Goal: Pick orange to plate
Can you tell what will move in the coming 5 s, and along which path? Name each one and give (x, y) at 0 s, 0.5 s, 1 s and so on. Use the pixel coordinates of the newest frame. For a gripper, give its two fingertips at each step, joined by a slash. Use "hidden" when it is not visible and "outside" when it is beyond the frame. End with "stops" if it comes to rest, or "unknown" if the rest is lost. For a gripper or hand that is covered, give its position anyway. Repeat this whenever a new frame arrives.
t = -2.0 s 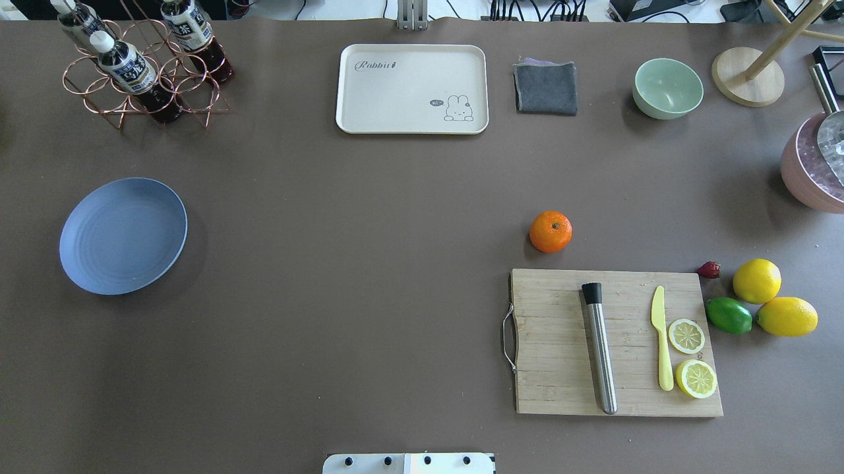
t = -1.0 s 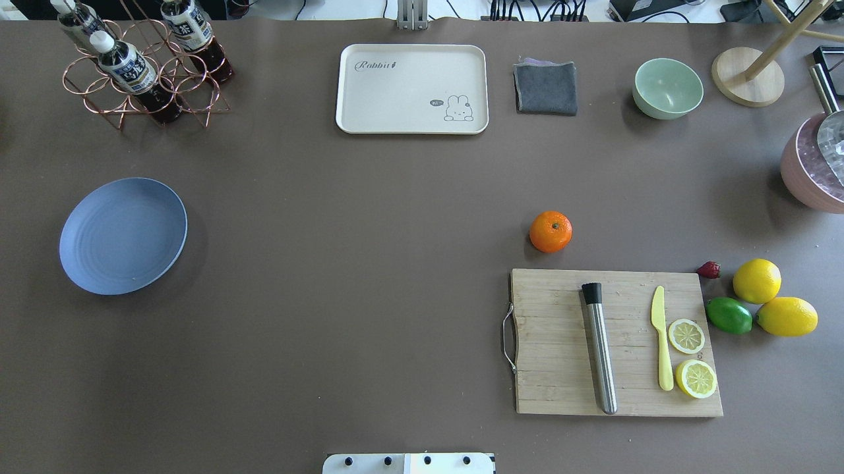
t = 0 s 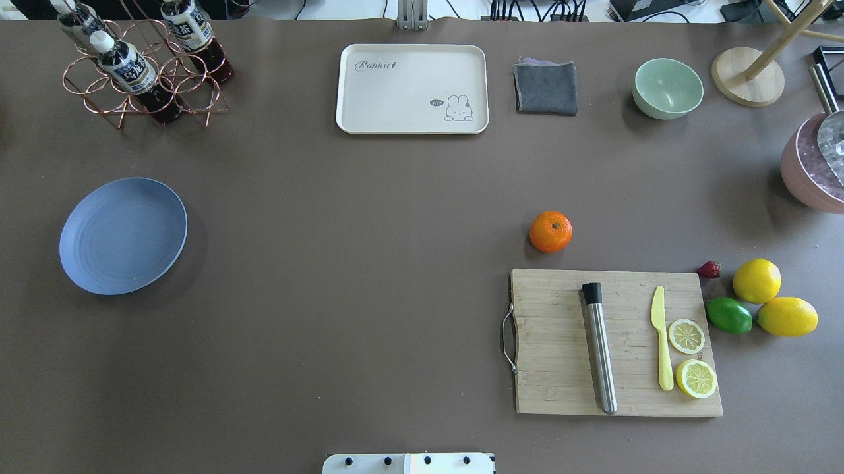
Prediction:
robot's left gripper: outside outside outside outside outside outside outside outside outside/(17, 192) (44, 215)/(80, 219) (65, 227)/(99, 232)
robot's right gripper: outside outside outside outside outside outside outside outside (820, 147)/outside (795, 149)/outside (790, 149)/(841, 157)

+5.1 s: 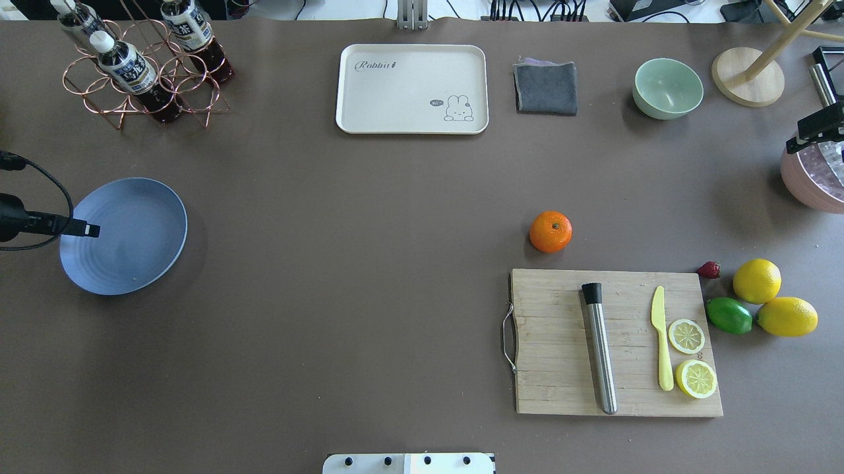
blue plate: (124, 236) (131, 228) (138, 221) (152, 190) (252, 187) (358, 214) (413, 252) stops
robot's left gripper: (67, 228)/(99, 232) (90, 230)/(94, 231) (91, 214)/(92, 213) (113, 177)/(114, 177) (191, 191)/(192, 191) (291, 220)/(292, 220) (349, 258)/(351, 257) (355, 260)/(357, 260) (340, 243)/(365, 235) (321, 230)/(365, 214) (319, 227)/(363, 211)
robot's right gripper: (790, 149)/(841, 157) (789, 149)/(840, 157) (785, 147)/(836, 155) (741, 146)/(791, 152) (665, 152)/(715, 160) (584, 174)/(634, 183) (549, 199)/(599, 207) (542, 210)/(592, 216) (533, 220)/(583, 224) (531, 226)/(580, 229) (527, 230)/(575, 232)

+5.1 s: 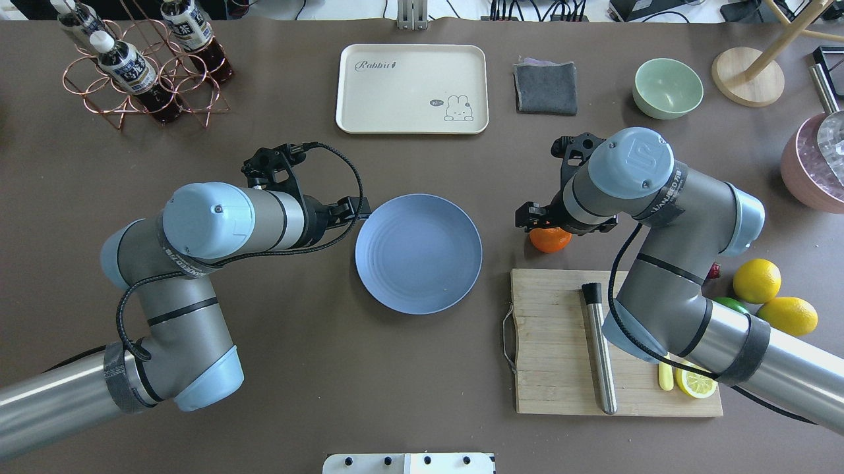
orange: (550, 232) (548, 230) (533, 222) (492, 234) (451, 247) hidden hidden (417, 252) stops
robot's left gripper: (319, 226)/(363, 211) (314, 220)/(358, 204) (269, 185)/(316, 182) (171, 148)/(220, 158) (94, 163)/(145, 169) (74, 167)/(125, 171) (66, 165)/(117, 169) (58, 167)/(109, 171) outside/(24, 178) outside outside
robot's right gripper: (528, 231)/(575, 233) (529, 239)/(567, 240) (509, 224)/(548, 225) (458, 231)/(499, 233) (421, 254)/(461, 255) (407, 259)/(446, 260) (398, 258)/(437, 259) (396, 237)/(448, 242) (521, 193)/(579, 193) (723, 163)/(780, 152) outside

